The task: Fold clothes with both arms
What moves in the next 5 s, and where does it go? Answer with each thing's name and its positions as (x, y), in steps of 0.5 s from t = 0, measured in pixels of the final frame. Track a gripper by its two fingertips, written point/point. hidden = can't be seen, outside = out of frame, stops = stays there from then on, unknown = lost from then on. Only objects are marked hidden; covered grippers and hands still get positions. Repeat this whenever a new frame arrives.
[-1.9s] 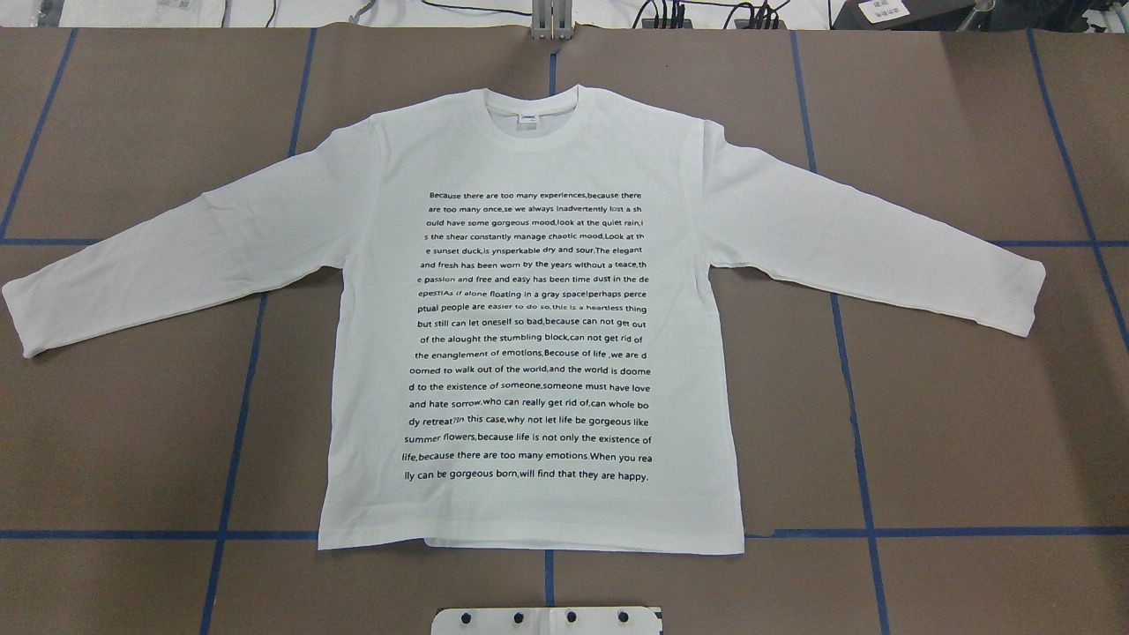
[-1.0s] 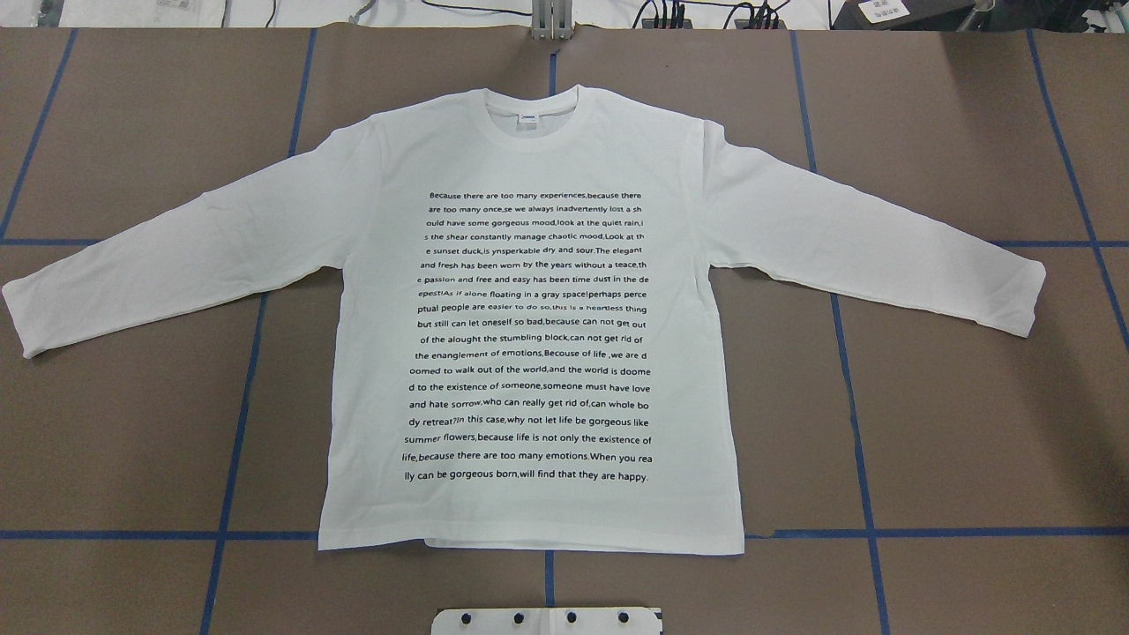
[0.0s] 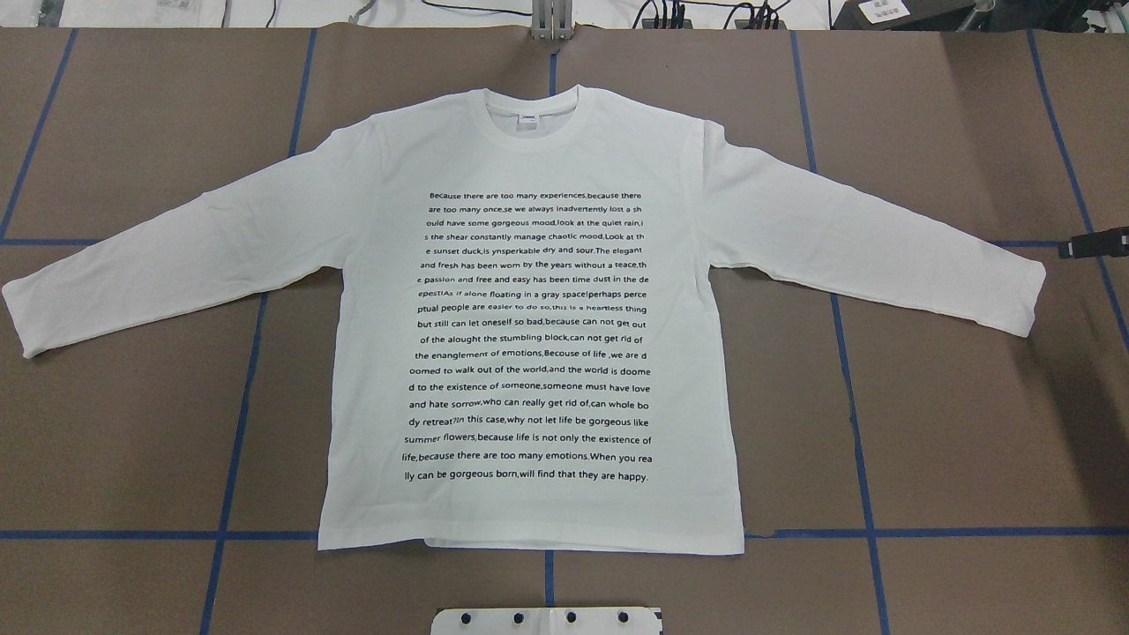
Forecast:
white long-sleeve printed shirt: (527, 310) (527, 310) (527, 310) (527, 310) (522, 310) (509, 310) (497, 311) (488, 313) (479, 315) stops
robot's right gripper: (1063, 250)/(1123, 243) (1020, 268)/(1070, 263) (1019, 275)/(1054, 271) (1029, 270)/(1030, 269) (1013, 212)/(1013, 212) (922, 113)/(922, 113) (732, 86)/(732, 86) (498, 81)/(498, 81) (377, 112)/(402, 116) (344, 108)/(415, 122) (500, 70)/(574, 81)

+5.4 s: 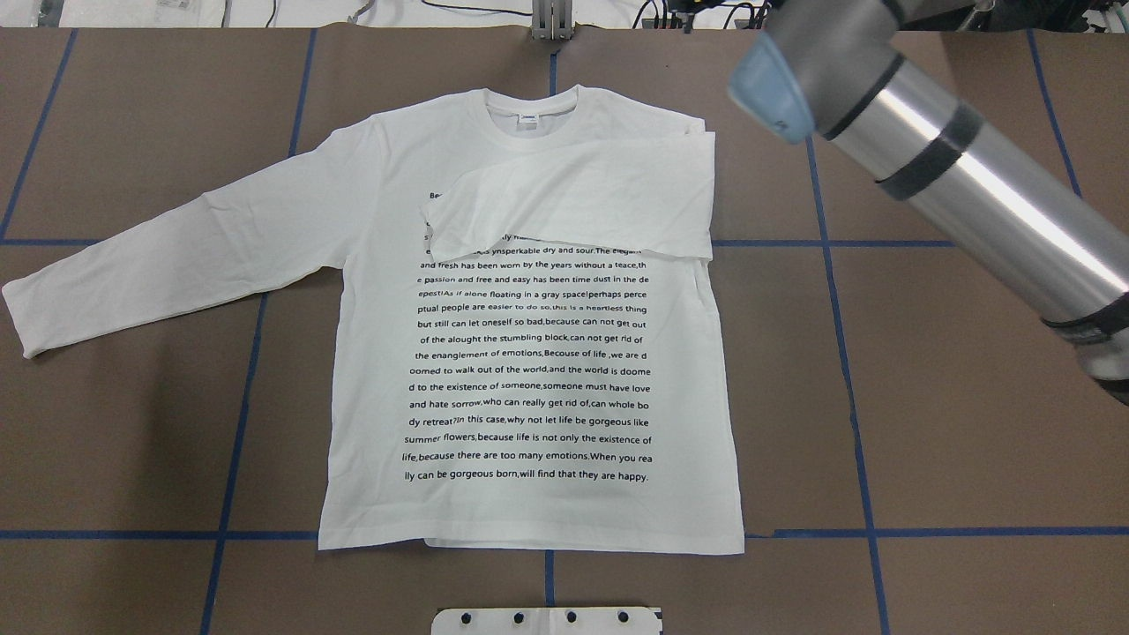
white long-sleeve printed shirt: (480, 317) (480, 317) (480, 317) (480, 317) (481, 317) (482, 317) (497, 316) (512, 317) (525, 321) (532, 325) (533, 326)
robot's left gripper: outside outside/(31, 306) (12, 311)/(56, 342) (12, 335)/(46, 363) (22, 342)/(41, 358) (51, 333)/(52, 334) (91, 204)/(92, 205) (249, 91)/(250, 91) (493, 127)/(494, 127) (612, 239)/(615, 239) (574, 264)/(629, 264)
robot's right gripper: (688, 28)/(764, 28) (814, 41)/(888, 33) (830, 55)/(903, 46) (839, 63)/(913, 54) (839, 63)/(913, 54) (836, 59)/(911, 50) (837, 59)/(911, 50) (837, 60)/(911, 52) (837, 60)/(912, 52) (839, 60)/(914, 53) (831, 73)/(905, 67)

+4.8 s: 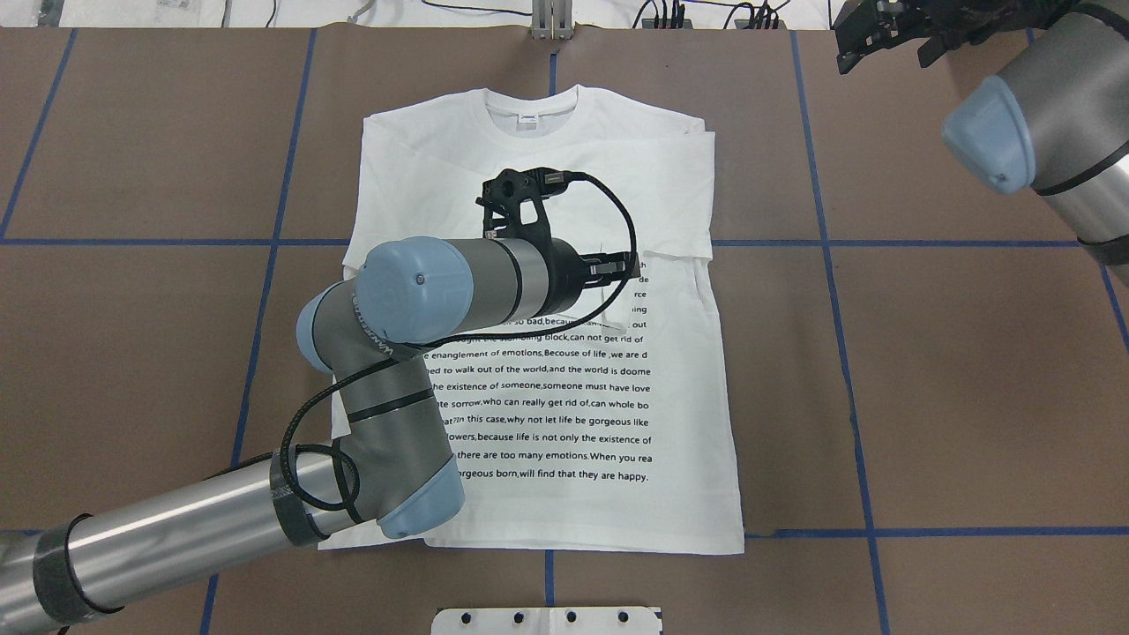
robot's left gripper: (600, 268)/(635, 264) (485, 245)/(555, 260) (338, 285)/(406, 302) (278, 380)/(344, 389) (295, 483)/(360, 486) (316, 537)/(351, 539) (322, 542)/(350, 544) (338, 535)/(339, 535) (344, 530)/(345, 530) stops
robot's right gripper: (840, 67)/(915, 60) (774, 100)/(848, 99) (736, 234)/(811, 241) (741, 390)/(817, 396) (732, 433)/(809, 437) (731, 437)/(808, 441) (731, 439)/(807, 442) (726, 453)/(801, 456) (710, 497)/(766, 501) (704, 509)/(744, 511) (711, 520)/(741, 521)

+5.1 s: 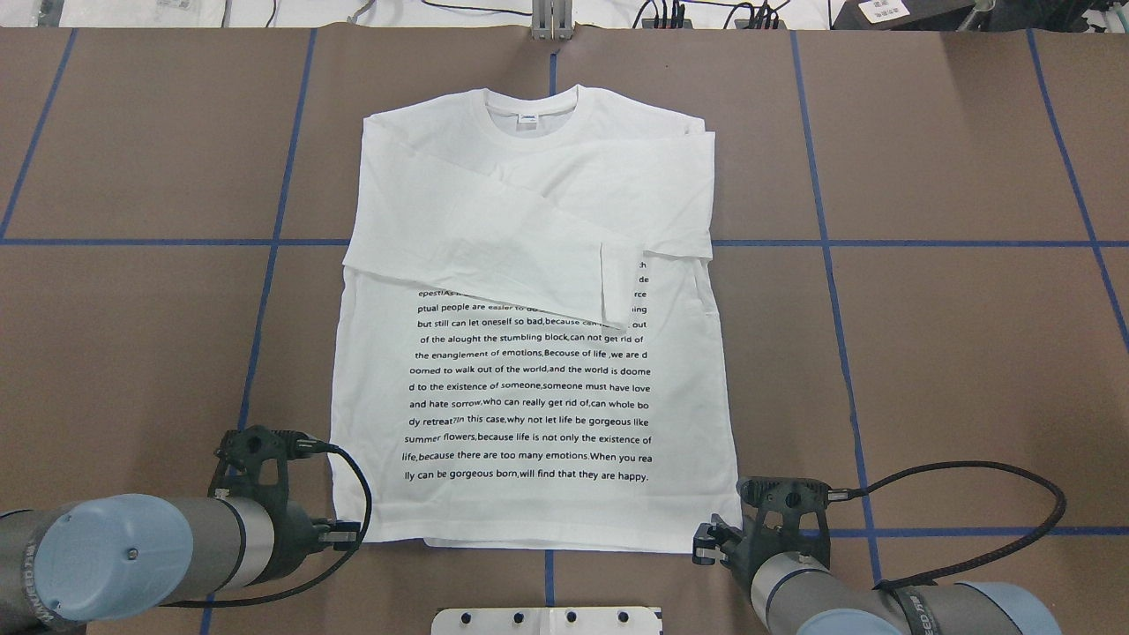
white long-sleeve printed shirt: (533, 326) (533, 326) (533, 326) (542, 331) (559, 341) (575, 348) (564, 282) (568, 273) stops
robot's left gripper: (345, 529)/(346, 529) (345, 529)/(346, 529) (345, 529)/(346, 529) (345, 523)/(345, 523) (300, 529)/(301, 529) (327, 389)/(328, 389) (330, 221)/(330, 221) (378, 171)/(379, 170) (401, 165)/(401, 165) (395, 170)/(398, 170) (338, 230)/(396, 239)
robot's right gripper: (712, 520)/(742, 521) (715, 525)/(745, 526) (720, 532)/(735, 532) (740, 540)/(742, 540) (824, 563)/(827, 563) (823, 444)/(826, 444) (794, 273)/(796, 274) (759, 182)/(761, 182) (746, 169)/(748, 169) (746, 174)/(751, 174) (712, 176)/(771, 175)

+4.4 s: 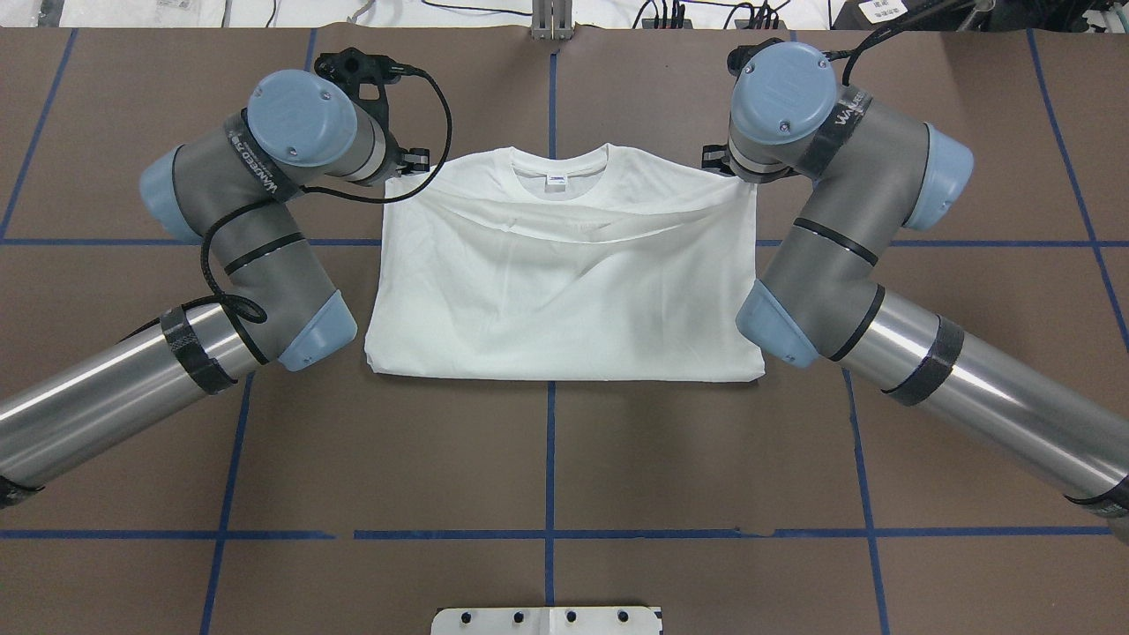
white long-sleeve printed shirt: (566, 272) (566, 272) (566, 272) (566, 272) (563, 271) (502, 262) (435, 242) (404, 217) stops
robot's left gripper: (396, 169)/(398, 169) (345, 211)/(399, 219) (349, 324)/(408, 330) (366, 348)/(412, 352) (390, 347)/(392, 347) (305, 266)/(307, 266) (247, 128)/(249, 129) (266, 63)/(281, 68) (242, 63)/(298, 80) (226, 70)/(288, 87) (220, 75)/(282, 92)
robot's right gripper: (748, 174)/(751, 174) (718, 176)/(765, 176) (707, 175)/(776, 174) (706, 174)/(775, 173) (706, 174)/(775, 173) (705, 174)/(774, 174) (700, 174)/(769, 173) (691, 177)/(760, 177) (599, 164)/(660, 177) (521, 166)/(561, 179) (520, 182)/(556, 193)

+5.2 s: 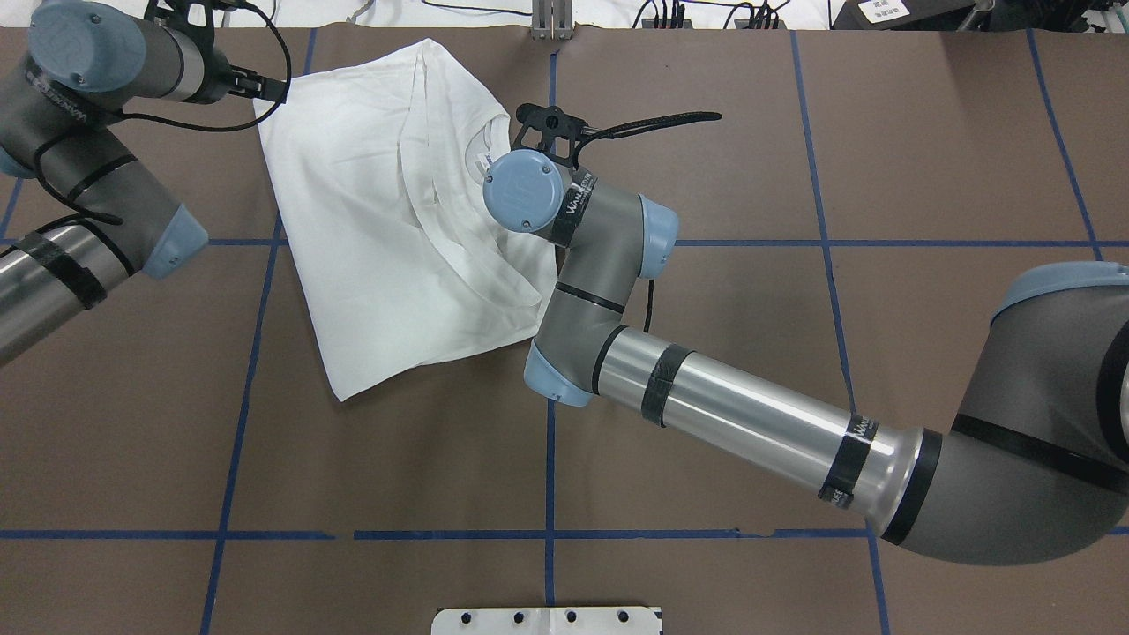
white long-sleeve printed shirt: (404, 217) (404, 217) (407, 218) (453, 232) (502, 261) (522, 275) stops
robot's right gripper: (522, 188)/(557, 198) (524, 198)/(553, 206) (537, 201)/(540, 202) (575, 215)/(577, 216) (641, 293)/(643, 293) (638, 318)/(658, 320) (553, 250)/(613, 258) (495, 235)/(555, 243) (523, 252)/(544, 253) (537, 253)/(537, 253) (597, 265)/(597, 265)

